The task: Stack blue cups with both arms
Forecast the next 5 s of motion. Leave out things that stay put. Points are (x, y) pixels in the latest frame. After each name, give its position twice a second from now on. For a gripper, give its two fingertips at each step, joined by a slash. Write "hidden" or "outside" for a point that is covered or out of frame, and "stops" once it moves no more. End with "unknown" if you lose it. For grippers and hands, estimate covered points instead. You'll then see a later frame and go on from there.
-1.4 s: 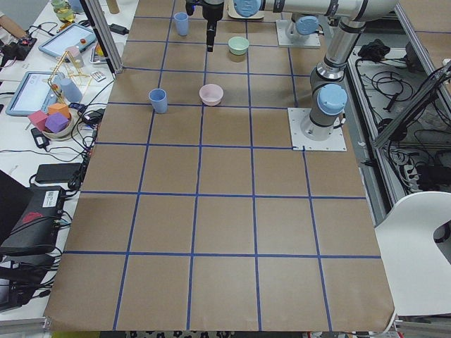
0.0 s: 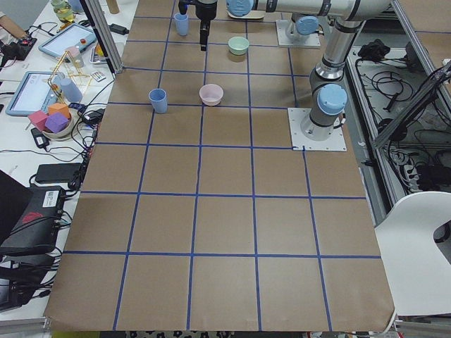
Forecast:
blue cup: (159, 101) (159, 101) (159, 101) (159, 101) (159, 101) (158, 99) (162, 90) (170, 74) (179, 62) (184, 64) (185, 64)
right gripper: (204, 51)/(204, 47) (183, 66)/(184, 61) (163, 81)/(163, 76) (157, 89)/(158, 84) (159, 95)/(159, 90) (158, 92)/(158, 89) (162, 82)/(162, 80) (170, 66)/(170, 64) (179, 54)/(179, 52) (184, 56)/(184, 54) (191, 53)/(190, 49)

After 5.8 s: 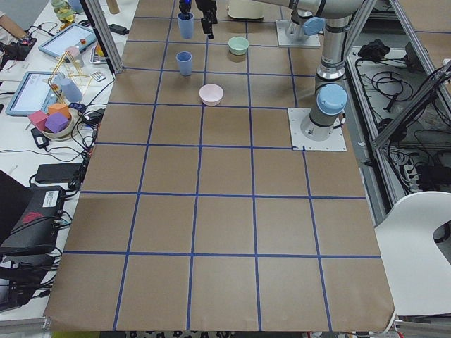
blue cup: (186, 26) (188, 34) (189, 41) (187, 47) (186, 47) (184, 46) (183, 45) (183, 51) stops
left gripper: (185, 18)/(185, 16) (187, 26)/(187, 24) (188, 33)/(189, 31) (187, 39)/(188, 37) (185, 39)/(186, 36) (183, 38)/(185, 36) (182, 37)/(184, 35) (180, 39)/(184, 35) (180, 32)/(182, 28) outside outside
right gripper: (211, 39)/(207, 35) (213, 46)/(211, 41) (213, 51)/(213, 47) stops

